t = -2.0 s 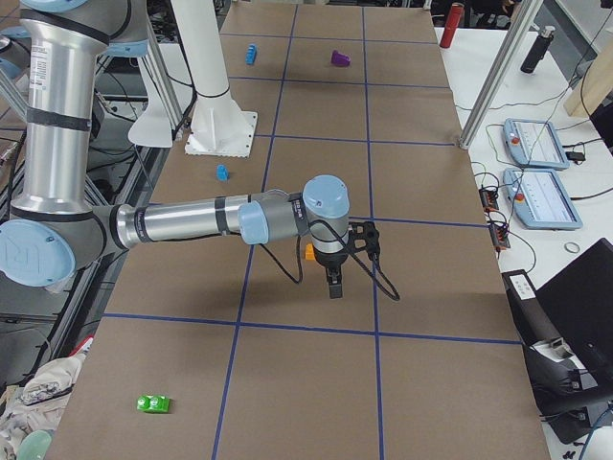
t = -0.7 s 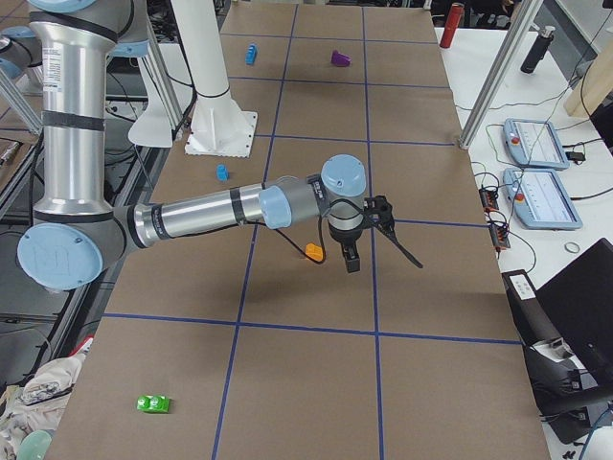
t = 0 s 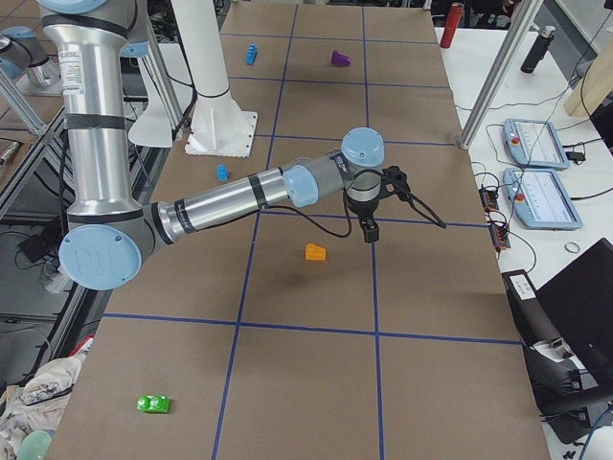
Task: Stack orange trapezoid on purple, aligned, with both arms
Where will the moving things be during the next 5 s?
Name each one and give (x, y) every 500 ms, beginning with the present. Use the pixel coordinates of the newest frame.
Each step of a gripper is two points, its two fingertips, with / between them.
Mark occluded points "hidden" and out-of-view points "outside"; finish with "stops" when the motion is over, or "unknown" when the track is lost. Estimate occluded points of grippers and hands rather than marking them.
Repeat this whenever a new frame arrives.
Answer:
purple trapezoid block: (340, 59) (340, 59) (340, 59) (340, 59) (340, 60) (340, 60) (341, 55) (334, 79) (331, 98) (329, 116) (327, 135)
robot's left gripper: outside/(349, 5) (349, 21)/(344, 28) (346, 44)/(342, 52) (343, 52)/(339, 61) (341, 56)/(338, 63) (338, 60)/(337, 64) (339, 55)/(337, 59) (332, 78)/(331, 82) (330, 109)/(330, 114) (328, 127)/(327, 132) (325, 133)/(324, 138)

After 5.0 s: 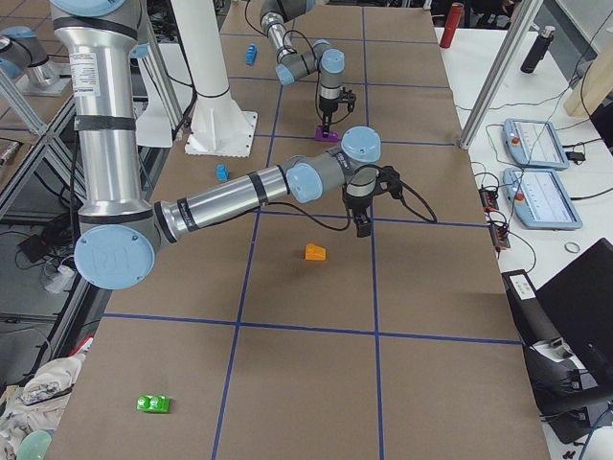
orange trapezoid block: (315, 252) (315, 252) (315, 252) (315, 252) (315, 252) (315, 252) (318, 238) (322, 213) (327, 188) (326, 165) (324, 141)
robot's left gripper: (325, 133)/(324, 138) (323, 133)/(322, 140) (326, 120)/(324, 132) (332, 76)/(328, 85) (338, 44)/(330, 50) (338, 40)/(329, 46) (337, 40)/(329, 46) (335, 39)/(328, 46) (334, 23)/(328, 30) (334, 11)/(327, 18) (333, 10)/(326, 17)
robot's right gripper: (351, 209)/(361, 235) (351, 209)/(361, 235) (348, 209)/(356, 235) (333, 221)/(338, 245) (320, 235)/(321, 259) (316, 244)/(317, 266) (314, 247)/(314, 260) (314, 237)/(315, 245) (326, 188)/(326, 196) (322, 141)/(321, 148) (323, 119)/(322, 125)

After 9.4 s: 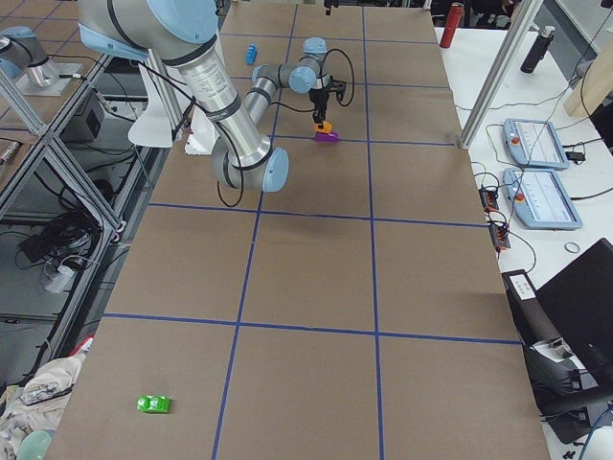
robot's left gripper: (333, 11)/(326, 18) (333, 11)/(326, 18) (333, 11)/(326, 18) (333, 11)/(326, 18) (331, 8)/(325, 16) outside/(327, 3) outside outside outside outside outside
robot's right gripper: (323, 124)/(321, 129) (321, 125)/(319, 130) (320, 127)/(319, 132) (321, 122)/(318, 133) (326, 112)/(323, 125) (342, 112)/(341, 127) (354, 150)/(358, 169) (354, 219)/(365, 244) (326, 279)/(334, 312) (312, 293)/(315, 328) (320, 288)/(323, 322)

